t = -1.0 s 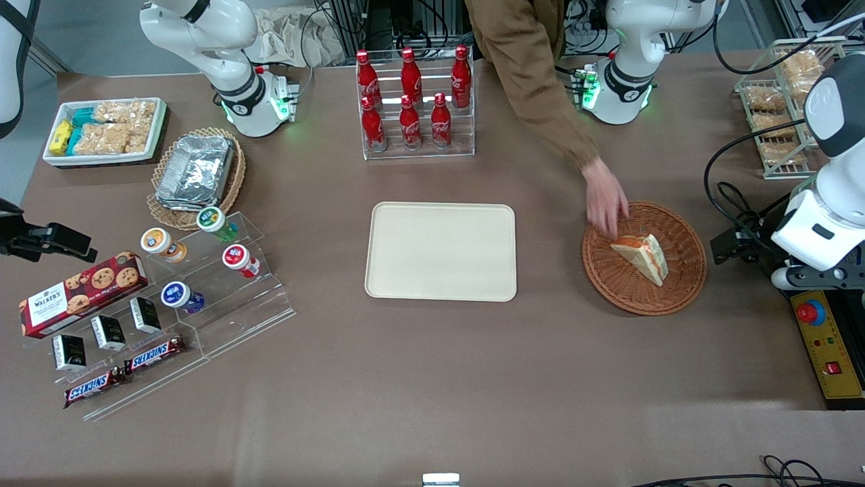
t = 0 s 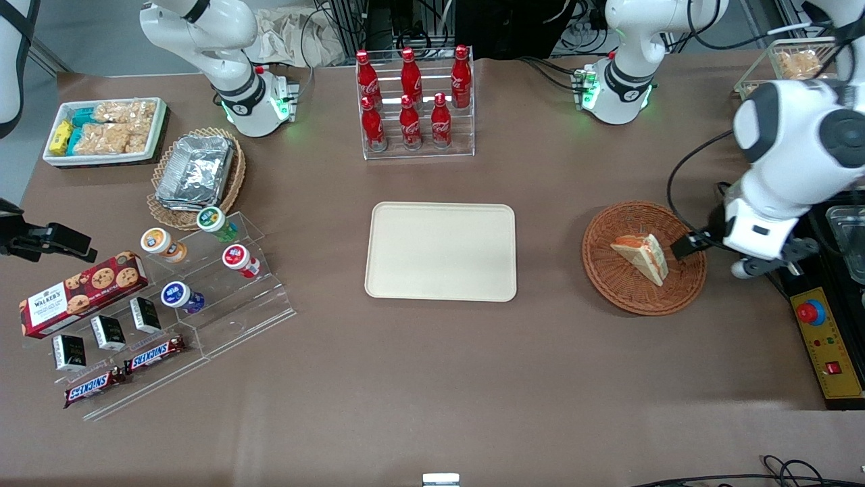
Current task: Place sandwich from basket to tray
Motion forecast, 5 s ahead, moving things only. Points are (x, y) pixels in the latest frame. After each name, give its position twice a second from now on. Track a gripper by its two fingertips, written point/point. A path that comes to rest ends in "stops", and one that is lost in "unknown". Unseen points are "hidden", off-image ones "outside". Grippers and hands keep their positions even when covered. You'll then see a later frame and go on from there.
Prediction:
wrapped triangular sandwich: (643, 257) (643, 257) (643, 257) (643, 257) (657, 258) (679, 257) (587, 262) hidden hidden hidden (491, 268)
right gripper: (723, 254)/(752, 254) (698, 257)/(722, 253) (672, 261)/(692, 251) (647, 264)/(662, 249) (661, 264)/(672, 253) (686, 262)/(700, 252) (582, 264)/(600, 263) (527, 266)/(545, 266) (481, 268)/(499, 268) (481, 269)/(507, 269) (554, 274)/(583, 276)

